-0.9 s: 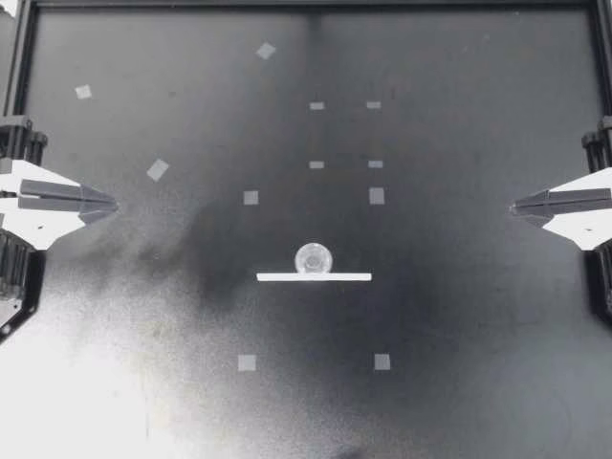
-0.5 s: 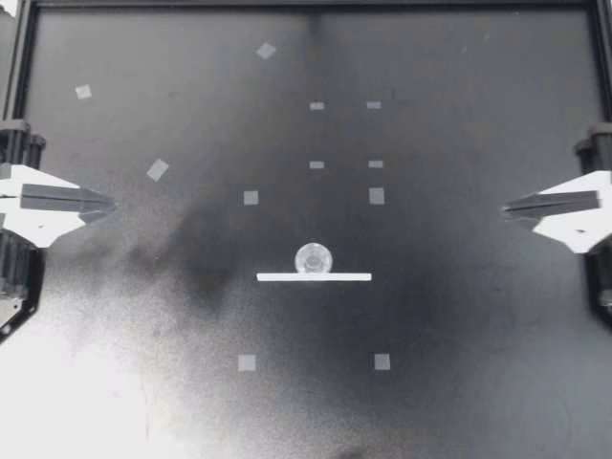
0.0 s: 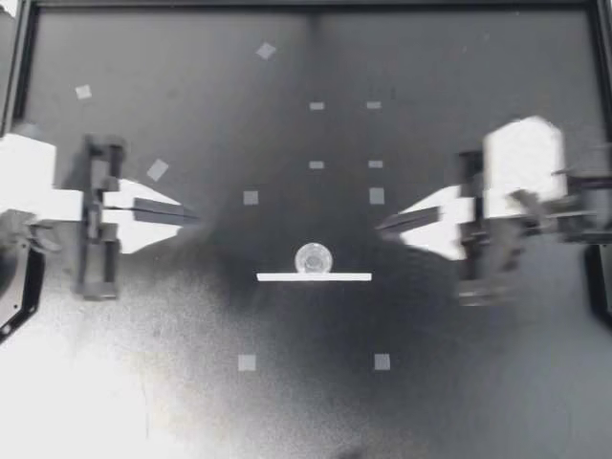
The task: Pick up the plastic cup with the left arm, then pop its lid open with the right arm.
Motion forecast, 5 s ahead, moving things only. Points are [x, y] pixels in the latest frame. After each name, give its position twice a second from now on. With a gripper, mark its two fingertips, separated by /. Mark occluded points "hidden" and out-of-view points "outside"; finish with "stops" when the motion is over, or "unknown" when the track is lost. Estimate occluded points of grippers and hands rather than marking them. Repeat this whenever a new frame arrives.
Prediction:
clear plastic cup: [314, 261] [314, 261] [314, 261] [314, 261] [314, 261] [314, 261] [314, 262] [315, 264] [315, 263] [310, 252] [289, 216]
clear plastic lid: [314, 260] [314, 260] [314, 260] [314, 260] [314, 260] [314, 260] [315, 261] [323, 263] [326, 262] [319, 251] [292, 216]
left gripper: [199, 216]/[199, 221] [246, 231]/[245, 247] [274, 239]/[275, 263] [282, 245]/[284, 273] [294, 246]/[296, 278] [302, 245]/[305, 279] [306, 246]/[311, 280] [308, 246]/[314, 280] [314, 246]/[318, 279] [310, 238]/[312, 268] [285, 199]/[285, 240]
right gripper: [376, 227]/[377, 230] [328, 242]/[329, 246] [322, 256]/[323, 260] [319, 260]/[320, 264] [319, 257]/[320, 261] [320, 255]/[321, 259] [325, 258]/[326, 261] [328, 258]/[329, 262] [328, 259]/[329, 263] [343, 255]/[344, 259] [381, 235]/[382, 242]

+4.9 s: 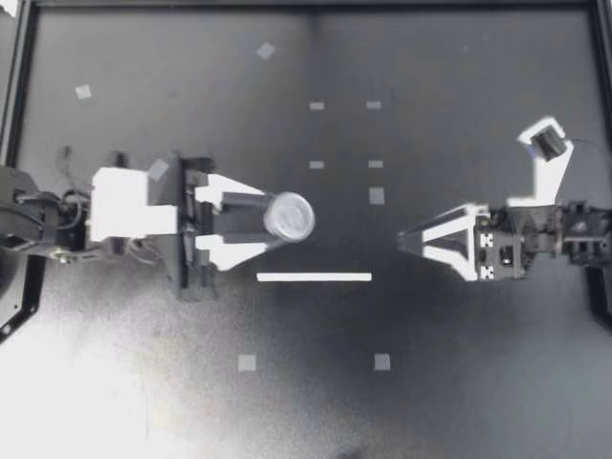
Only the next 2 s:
clear plastic lid: [292, 216] [295, 213] [291, 256] [286, 299] [282, 334]
left gripper: [284, 200]/[284, 240] [288, 198]/[289, 239] [287, 199]/[292, 239] [287, 199]/[295, 239] [287, 200]/[297, 239]
right gripper: [398, 238]/[398, 244] [316, 221]/[320, 232] [333, 214]/[338, 240] [351, 208]/[356, 247] [365, 203]/[370, 253]

